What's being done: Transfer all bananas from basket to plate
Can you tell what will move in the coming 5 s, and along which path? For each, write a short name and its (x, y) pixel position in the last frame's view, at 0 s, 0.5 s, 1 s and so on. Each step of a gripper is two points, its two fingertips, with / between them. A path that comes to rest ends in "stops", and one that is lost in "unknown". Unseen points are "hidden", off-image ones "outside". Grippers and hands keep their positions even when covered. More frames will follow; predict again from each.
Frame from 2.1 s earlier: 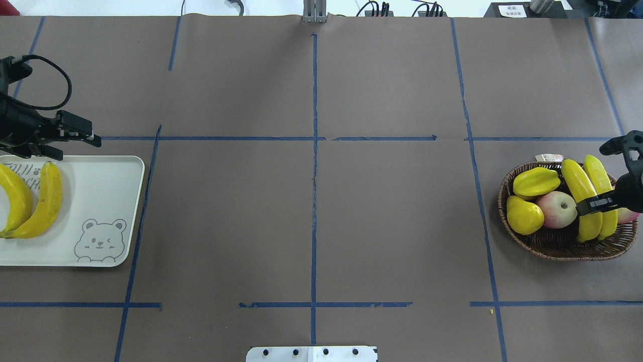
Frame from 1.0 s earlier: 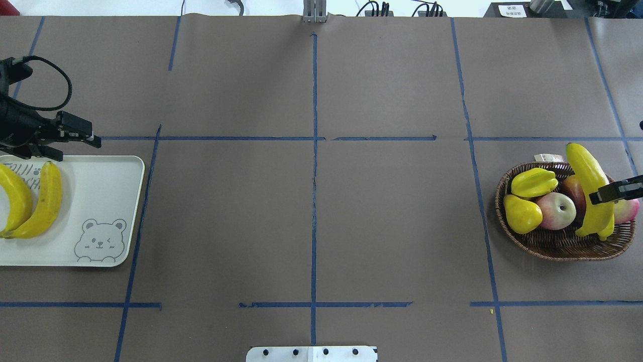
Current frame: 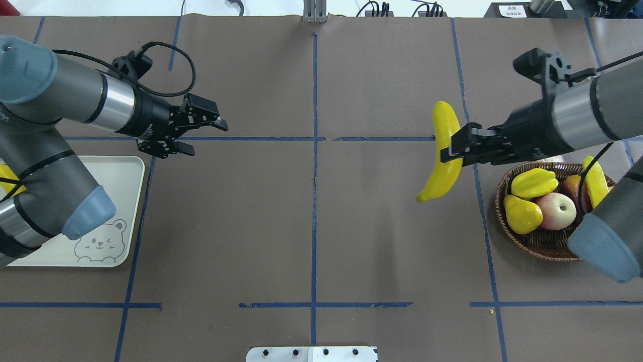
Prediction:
curved yellow banana: (443, 153) (371, 181) (348, 197) (331, 211) (315, 224) (311, 227) (310, 226) (295, 216) (240, 181) (136, 161) (74, 195)
robot's left gripper: (196, 150)/(226, 127) (245, 142)/(272, 112) (278, 165)/(306, 134) (292, 186)/(322, 157) (300, 208)/(331, 182) (303, 210)/(330, 188) (313, 205)/(326, 196) (308, 200)/(321, 191) (250, 166)/(262, 158) (144, 144)/(156, 138) (74, 173)/(88, 168)
robot's right gripper: (437, 158)/(453, 162) (362, 191)/(378, 194) (315, 230)/(332, 231) (305, 238)/(323, 238) (305, 239)/(323, 239) (305, 239)/(323, 239) (298, 239)/(325, 239) (292, 236)/(337, 237) (306, 223)/(349, 225) (325, 211)/(367, 214) (357, 203)/(397, 207)

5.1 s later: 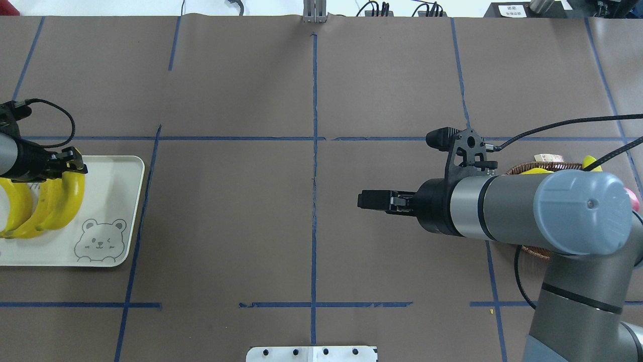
curved yellow banana: (66, 199) (65, 202) (82, 195) stops
robot's left gripper: (71, 174)/(86, 169) (56, 181)/(76, 174) (59, 183)/(95, 170) (84, 177)/(119, 160) (109, 178)/(145, 160) (119, 179)/(154, 161) (123, 182)/(158, 164) stops
robot's right gripper: (360, 201)/(400, 206) (380, 192)/(420, 198) (449, 175)/(487, 180) (522, 181)/(562, 179) (574, 182)/(618, 178) (603, 190)/outside (599, 201)/outside (588, 210)/(635, 207) (587, 211)/(623, 208) stops

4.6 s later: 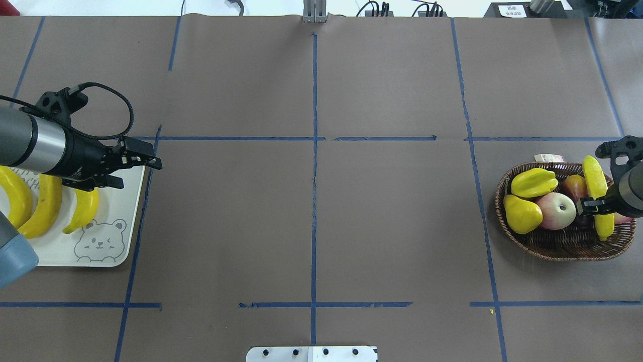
slender yellow banana: (600, 197) (600, 197) (601, 197) (601, 197) (603, 188) (605, 174) (578, 157) (493, 145) (393, 162) (348, 186) (318, 203)
robot's left gripper: (124, 183)/(160, 165) (124, 183)/(159, 166) (124, 183)/(159, 166) (123, 183)/(158, 166) (123, 184)/(158, 167) (123, 184)/(159, 166) (125, 184)/(160, 166) (153, 181)/(186, 160) (204, 168)/(229, 137) (244, 166)/(268, 133) (284, 186)/(309, 154)
robot's right gripper: (589, 213)/(624, 210) (590, 214)/(625, 211) (591, 216)/(625, 213) (593, 216)/(625, 214) (599, 213)/(619, 212) (605, 201)/(626, 200) (575, 174)/(595, 174) (474, 160)/(490, 161) (384, 182)/(400, 185) (339, 215)/(354, 217) (306, 230)/(321, 231)

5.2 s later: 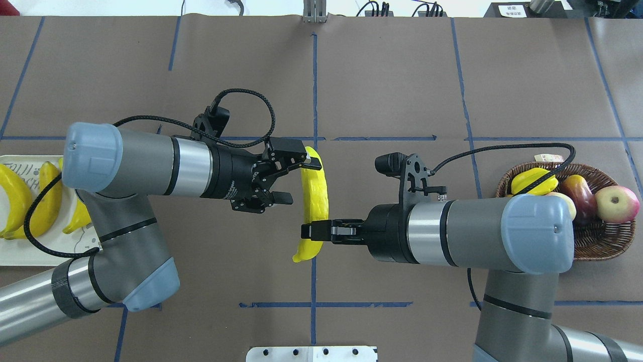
slender yellow banana: (313, 205) (314, 207) (314, 207) (312, 208) (282, 204) (200, 190) (143, 184) (130, 192) (117, 200) (111, 204) (111, 204)
robot's left gripper: (293, 196)/(319, 165) (303, 204)/(330, 174) (312, 201)/(331, 180) (316, 197)/(327, 186) (302, 189)/(313, 179) (209, 166)/(222, 160) (128, 180)/(143, 176) (108, 191)/(126, 185) (94, 190)/(133, 179) (40, 167)/(81, 163) outside
robot's right gripper: (304, 231)/(319, 232) (303, 233)/(319, 234) (304, 233)/(319, 234) (301, 233)/(328, 235) (301, 226)/(338, 231) (340, 197)/(374, 204) (362, 182)/(395, 191) (369, 175)/(403, 185) (400, 153)/(436, 162) (500, 124)/(540, 118) (617, 100)/outside

